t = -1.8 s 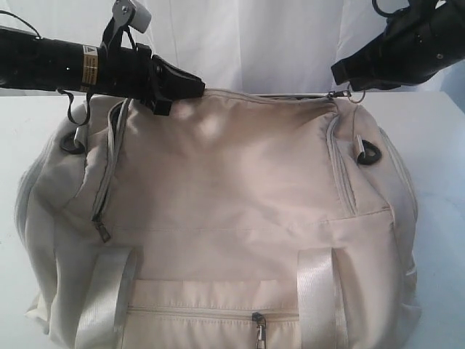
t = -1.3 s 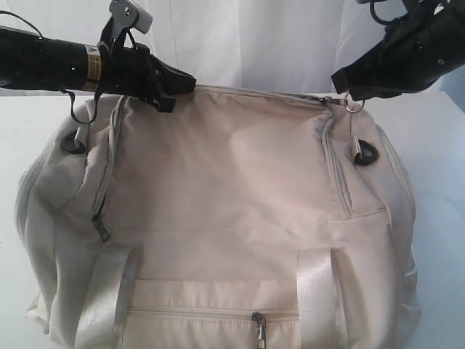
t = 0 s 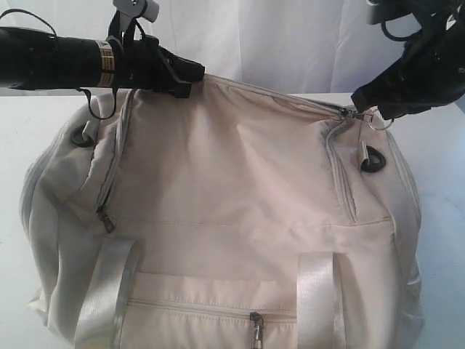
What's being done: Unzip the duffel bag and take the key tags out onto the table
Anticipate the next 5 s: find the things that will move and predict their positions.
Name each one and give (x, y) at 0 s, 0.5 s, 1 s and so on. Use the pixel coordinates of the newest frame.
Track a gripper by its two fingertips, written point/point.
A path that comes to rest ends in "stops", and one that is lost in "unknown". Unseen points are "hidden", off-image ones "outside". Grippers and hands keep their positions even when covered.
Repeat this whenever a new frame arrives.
robot's left gripper: (197, 72)/(199, 73) (189, 69)/(192, 70) (191, 66)/(194, 67) (172, 61)/(175, 61) (181, 55)/(184, 56) (184, 56)/(187, 57) stops
robot's right gripper: (391, 119)/(392, 118) (369, 142)/(370, 142) (364, 170)/(366, 169) (403, 230)/(403, 230) (361, 142)/(381, 130) (311, 127)/(337, 84) (281, 143)/(297, 101) (277, 150)/(291, 111) (284, 129)/(292, 109) (289, 117)/(289, 116) (293, 89)/(293, 89)

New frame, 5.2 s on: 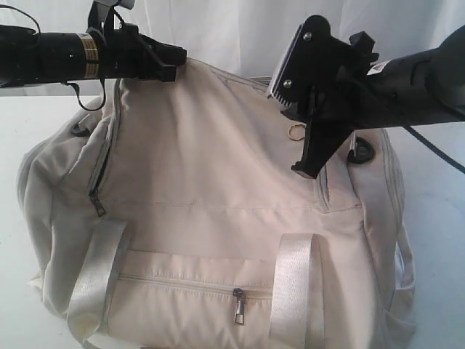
robot's right gripper: (286, 113)/(286, 113) (289, 149)/(303, 110) (300, 160)/(309, 134) (302, 142)/(302, 141) (299, 145)/(309, 121) (286, 158)/(308, 120) (289, 152)/(303, 130) (304, 128)/(305, 127) (310, 112)/(311, 111) (323, 123)/(328, 117) (303, 150)/(328, 111)

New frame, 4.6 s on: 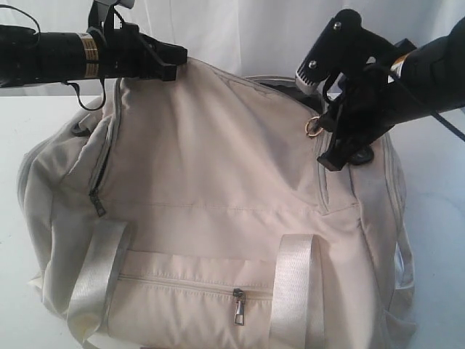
robot's left gripper: (186, 56)/(189, 57) (186, 56)/(189, 57) (186, 56)/(189, 57) (186, 56)/(190, 57) (187, 56)/(190, 57) (186, 56)/(189, 57) (186, 56)/(189, 57) (189, 56)/(192, 56) (189, 53)/(192, 53) (208, 62)/(210, 64) (200, 12)/(202, 12)
robot's right gripper: (321, 128)/(331, 113) (299, 149)/(323, 112) (310, 132)/(310, 131) (328, 139)/(329, 138) (335, 161)/(335, 160) (326, 189)/(326, 188) (336, 218)/(336, 217) (326, 258)/(327, 257) (316, 310)/(332, 253) (294, 145)/(330, 95) (300, 43)/outside

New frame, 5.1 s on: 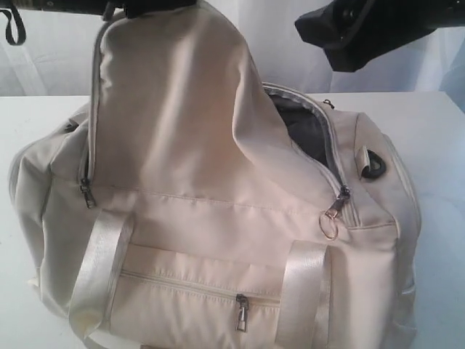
beige duffel bag: (217, 208) (219, 214) (219, 222) stops
robot's left gripper: outside (191, 100)/(193, 99) outside outside outside outside (182, 194)/(205, 217) (111, 39)/(126, 43) outside/(9, 1) stops
robot's right gripper: (301, 29)/outside outside outside (275, 21)/outside (200, 125)/(243, 101) (189, 167)/(229, 144) (191, 187)/(229, 164) (193, 191)/(228, 171) (198, 191)/(225, 172) (191, 212)/(217, 176) (200, 198)/(211, 183)

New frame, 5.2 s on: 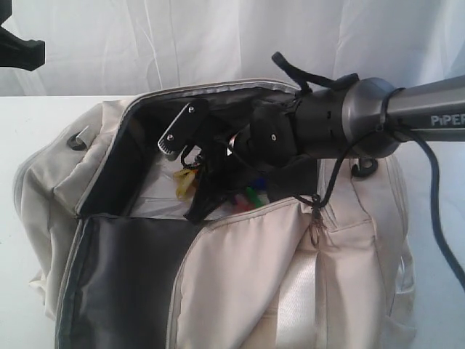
bunch of colourful key tags: (222, 182) (248, 116) (314, 82) (437, 93) (445, 151) (450, 204) (448, 233) (447, 265) (447, 286) (447, 286) hidden
robot's left gripper: (1, 0)/(9, 1) (1, 0)/(9, 1) (1, 0)/(9, 1) (1, 0)/(9, 1) outside/(8, 1) outside/(8, 1) outside (3, 19)/(11, 21) outside/(1, 20) stops
robot's right gripper: (200, 186)/(208, 176) (197, 114)/(204, 106) (304, 31)/(314, 19) (443, 70)/(454, 58) (462, 169)/outside (459, 198)/outside (440, 214)/(451, 208) (408, 239)/(440, 222) (383, 239)/(437, 215) outside outside

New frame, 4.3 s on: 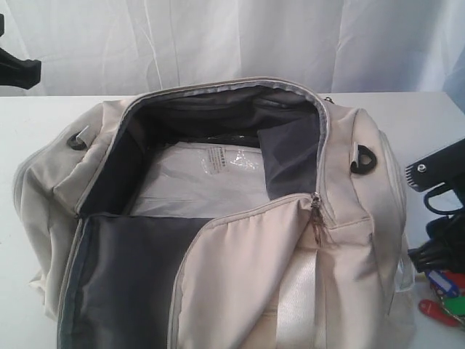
beige duffel bag: (216, 223) (212, 223) (209, 223) (156, 208) (145, 204) stops
bunch of colourful key tags: (447, 286) hidden hidden (447, 286) (447, 286) (447, 286) (447, 284) (447, 275) (447, 270) (410, 262) (379, 256)
robot's right gripper: (449, 231)/outside outside (411, 287)/(416, 286) (292, 251)/(295, 250) (453, 256)/(458, 254) (459, 318)/(464, 316) (450, 314)/(454, 313) (443, 270)/(447, 270) outside (416, 276)/(418, 275) (353, 259)/(355, 259)

